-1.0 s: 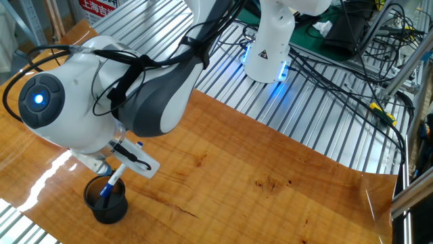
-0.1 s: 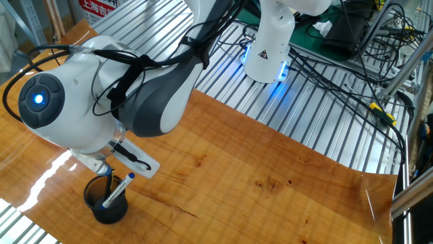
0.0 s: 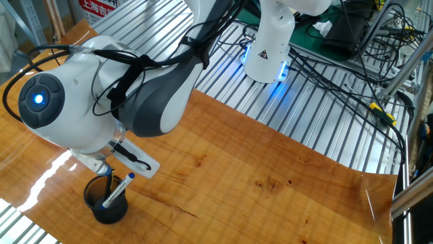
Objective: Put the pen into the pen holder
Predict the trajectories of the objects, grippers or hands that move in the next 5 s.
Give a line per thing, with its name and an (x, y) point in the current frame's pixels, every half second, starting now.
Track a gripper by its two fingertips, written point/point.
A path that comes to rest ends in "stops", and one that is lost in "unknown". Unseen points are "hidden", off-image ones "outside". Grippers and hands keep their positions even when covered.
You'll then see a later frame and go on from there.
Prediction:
gripper: (133, 152)/(135, 154) (121, 143)/(147, 163) (132, 147)/(155, 169) (139, 152)/(163, 174) (139, 152)/(163, 174) (139, 152)/(163, 174) (139, 152)/(163, 174) (161, 158)/(161, 158) (165, 143)/(165, 143) (175, 134)/(175, 134) (180, 135)/(180, 135)

